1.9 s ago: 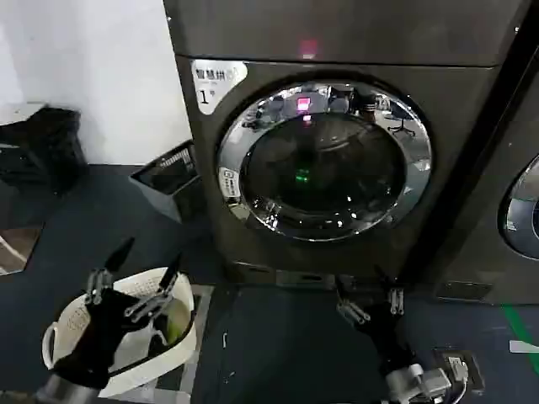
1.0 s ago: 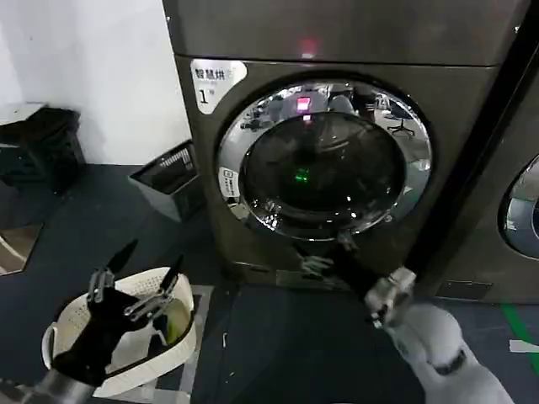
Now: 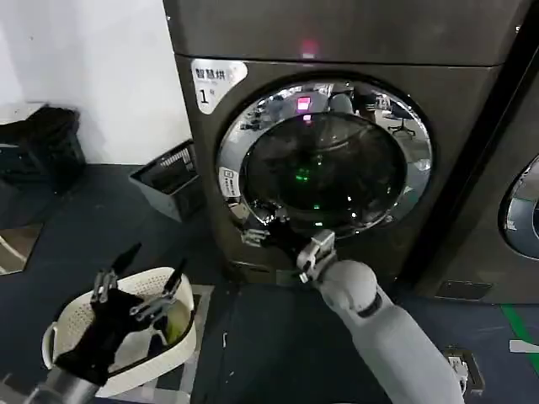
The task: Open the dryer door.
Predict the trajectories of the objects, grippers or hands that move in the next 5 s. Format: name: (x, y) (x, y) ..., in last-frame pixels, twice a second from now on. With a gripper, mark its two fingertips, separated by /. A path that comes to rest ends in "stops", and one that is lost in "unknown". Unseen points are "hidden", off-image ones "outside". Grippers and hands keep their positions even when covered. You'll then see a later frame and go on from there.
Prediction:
round chrome-rimmed dryer door: (324, 162) (324, 162) (324, 162) (324, 162) (323, 161) (319, 164) (317, 169) (317, 178) (317, 190) (317, 204) (316, 219)
left gripper: (141, 243)/(185, 258) (150, 244)/(195, 264) (149, 245)/(193, 263) (142, 243)/(189, 258) (138, 241)/(184, 258) (120, 239)/(165, 255) (104, 236)/(149, 251) (91, 230)/(137, 244) (84, 222)/(128, 237) (99, 214)/(136, 229) (127, 208)/(157, 226)
right gripper: (230, 221)/(257, 201) (224, 211)/(253, 191) (218, 199)/(248, 183) (211, 196)/(243, 179) (207, 194)/(239, 177) (204, 208)/(235, 181) (204, 224)/(233, 190) (213, 253)/(236, 213) (223, 283)/(240, 235) (237, 317)/(245, 266) (253, 358)/(259, 301)

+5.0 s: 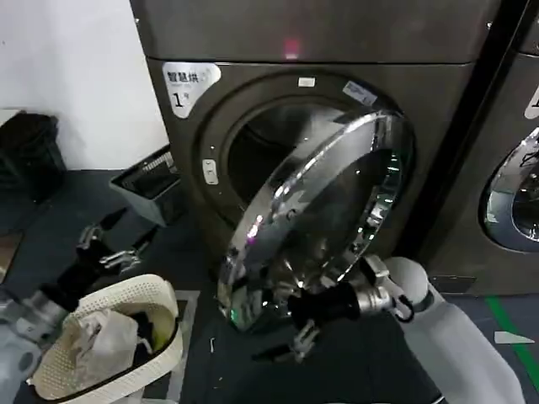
round chrome-rimmed dryer door: (316, 219) (335, 224) (337, 221) (340, 223) (347, 229) (373, 243) (441, 265) (482, 270) (501, 271) (504, 270) (505, 270)
left gripper: (127, 208)/(157, 226) (165, 208)/(190, 235) (207, 219)/(230, 246) (242, 224)/(259, 254) (273, 229)/(288, 261) (311, 240)/(325, 276) (361, 240)/(379, 284) (391, 238)/(408, 279) (401, 225)/(420, 265) (397, 206)/(420, 243) (350, 215)/(373, 252)
right gripper: (253, 358)/(259, 301) (282, 367)/(280, 308) (309, 327)/(305, 279) (366, 288)/(375, 244) (440, 248)/(456, 216) outside outside outside outside outside outside

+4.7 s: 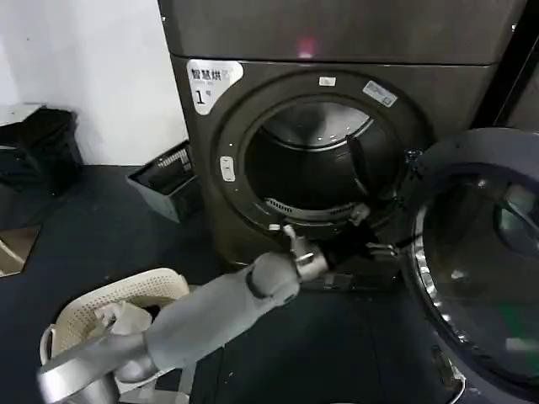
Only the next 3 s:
left gripper: (396, 198)/(420, 235) (320, 227)/(341, 264) (244, 257)/(262, 293) (174, 284)/(188, 320) (132, 305)/(136, 335) (115, 315)/(113, 341) (115, 317)/(110, 342)

